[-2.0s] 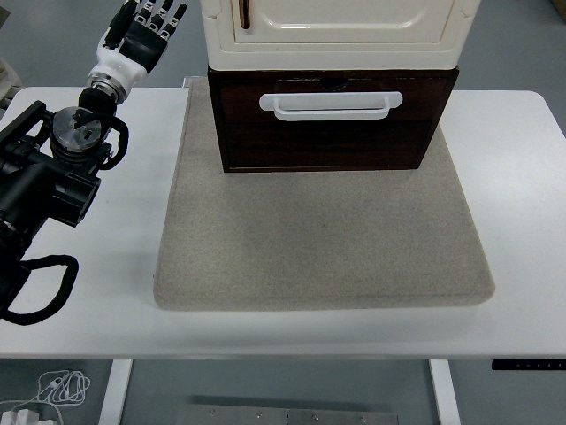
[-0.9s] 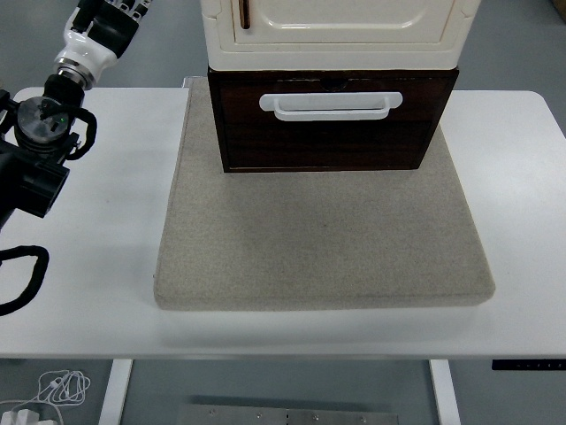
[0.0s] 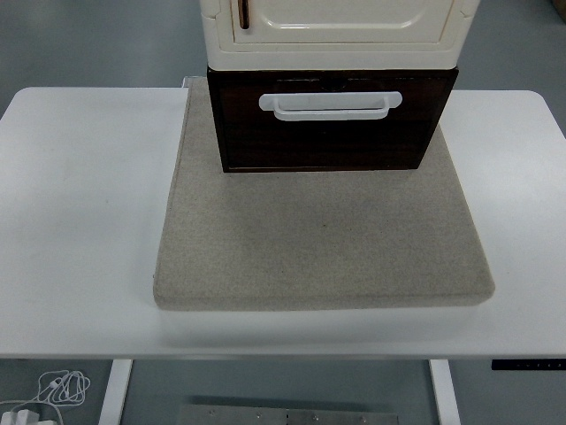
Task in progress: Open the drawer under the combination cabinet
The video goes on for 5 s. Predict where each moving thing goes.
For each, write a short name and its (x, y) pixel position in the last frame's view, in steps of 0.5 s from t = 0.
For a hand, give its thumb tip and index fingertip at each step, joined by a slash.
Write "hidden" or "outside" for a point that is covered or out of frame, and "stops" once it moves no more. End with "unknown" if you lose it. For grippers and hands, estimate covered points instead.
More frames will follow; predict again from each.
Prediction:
black and white robot hand: outside outside outside outside (304, 88)/(371, 22) (283, 124)/(353, 60) (279, 130)/(344, 69) (281, 143)/(338, 85) (290, 147)/(339, 94) (302, 155)/(347, 101) (308, 153)/(350, 98)

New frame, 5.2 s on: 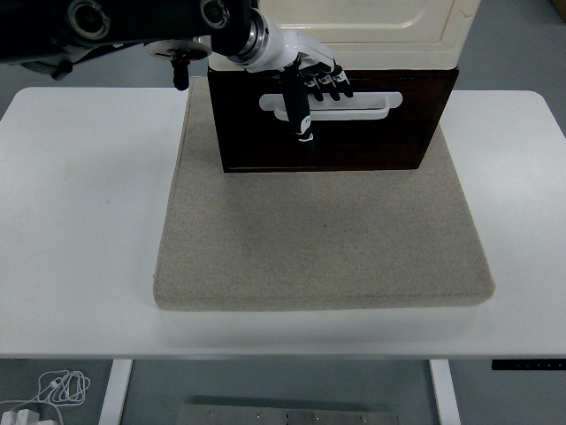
dark wooden drawer with white handle: (332, 102) (332, 102) (332, 102) (332, 103) (333, 104) (333, 109) (334, 111) (334, 112) (335, 115) (336, 118) (337, 120)
black and white robot hand: (310, 151)/(351, 97) (316, 161)/(356, 106) (317, 163)/(356, 107) (317, 165)/(357, 111) (319, 169)/(360, 114) (325, 174)/(368, 121) (324, 179)/(370, 128) (324, 182)/(371, 132) (326, 188)/(378, 139) (325, 193)/(378, 145) (326, 197)/(380, 150)

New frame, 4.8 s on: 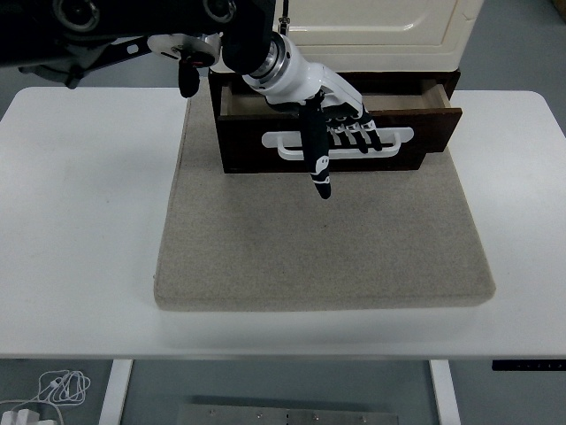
black and white robot hand: (325, 197)/(379, 150) (326, 197)/(381, 151) (326, 195)/(380, 147) (322, 198)/(377, 152) (321, 201)/(378, 156) (351, 160)/(410, 123) (457, 12)/(504, 0) outside outside outside (96, 0)/(124, 0)

